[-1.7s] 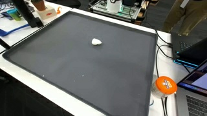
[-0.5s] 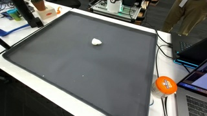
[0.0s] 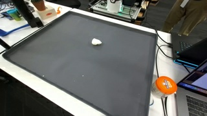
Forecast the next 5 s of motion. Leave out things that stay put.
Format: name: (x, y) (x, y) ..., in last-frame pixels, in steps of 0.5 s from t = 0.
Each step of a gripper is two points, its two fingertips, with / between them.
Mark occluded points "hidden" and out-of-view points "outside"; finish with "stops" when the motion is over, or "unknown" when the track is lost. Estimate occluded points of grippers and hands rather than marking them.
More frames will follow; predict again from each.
gripper: outside outside outside outside (98, 1)/(111, 7) (99, 1)/(111, 8) (97, 4)/(108, 11) (95, 7)/(105, 14) (93, 9)/(102, 17) (86, 14)/(99, 24) (82, 21)/(96, 30)

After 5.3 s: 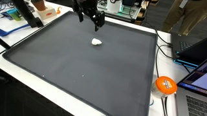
gripper: (81, 21)/(96, 30) (82, 23)/(97, 30) (85, 25)/(99, 31) (86, 28)/(99, 34) (86, 32)/(98, 40) (87, 35)/(99, 42) (88, 36)/(100, 44) (90, 38)/(101, 45) (90, 36)/(101, 43) (87, 35)/(99, 42) (84, 43)/(95, 49)

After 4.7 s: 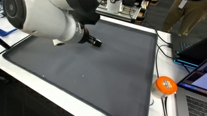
gripper: (87, 37)/(98, 44) (82, 47)/(93, 53) (81, 48)/(92, 54) (81, 46)/(92, 53) (80, 36)/(93, 42) (82, 32)/(94, 37) (82, 36)/(94, 40) (82, 32)/(94, 37) (86, 29)/(97, 34) stops

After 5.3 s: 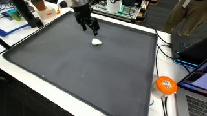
gripper: (85, 30)/(96, 35) (86, 27)/(97, 31) (89, 26)/(99, 29) (86, 28)/(97, 32) (87, 31)/(97, 34) (86, 31)/(96, 34) (84, 29)/(93, 33) (90, 30)/(100, 34) (93, 30)/(104, 33) stops

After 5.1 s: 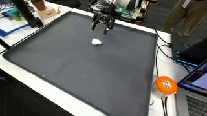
gripper: (94, 31)/(105, 35) (95, 33)/(105, 37) (95, 34)/(106, 38) (97, 35)/(107, 39) (92, 30)/(103, 34) (91, 25)/(103, 29) (84, 25)/(96, 27) (87, 11)/(104, 12) (84, 11)/(100, 14) (91, 8)/(105, 15) (94, 9)/(108, 15)

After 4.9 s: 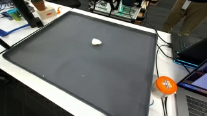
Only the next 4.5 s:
gripper: (94, 9)/(108, 15) (95, 10)/(109, 16) (97, 17)/(110, 24) (97, 29)/(107, 37) (95, 38)/(102, 44) (94, 41)/(98, 45) (96, 42)/(97, 44) (97, 42)/(98, 44) (95, 39)/(102, 46) (100, 41)/(111, 48)

